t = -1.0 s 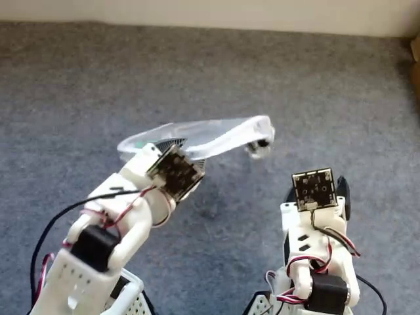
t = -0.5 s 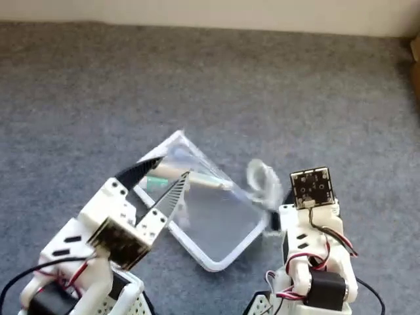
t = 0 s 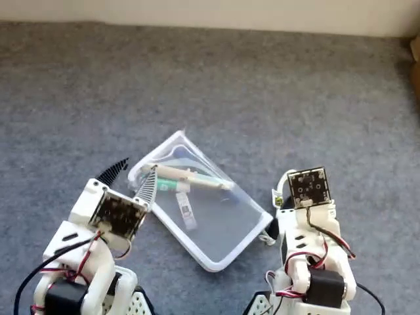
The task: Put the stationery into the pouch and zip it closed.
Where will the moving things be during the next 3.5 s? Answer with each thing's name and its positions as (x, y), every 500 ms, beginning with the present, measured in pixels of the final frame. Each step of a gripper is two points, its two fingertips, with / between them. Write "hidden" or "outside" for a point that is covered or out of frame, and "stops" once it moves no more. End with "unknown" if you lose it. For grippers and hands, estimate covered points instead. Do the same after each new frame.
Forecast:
left gripper: (129, 157)/(156, 166) (116, 172)/(134, 176) (111, 181)/(123, 184) (110, 187)/(120, 189) (109, 193)/(117, 195) stops
right gripper: (298, 188)/(318, 186) (303, 194)/(314, 194) (304, 196)/(312, 197) stops

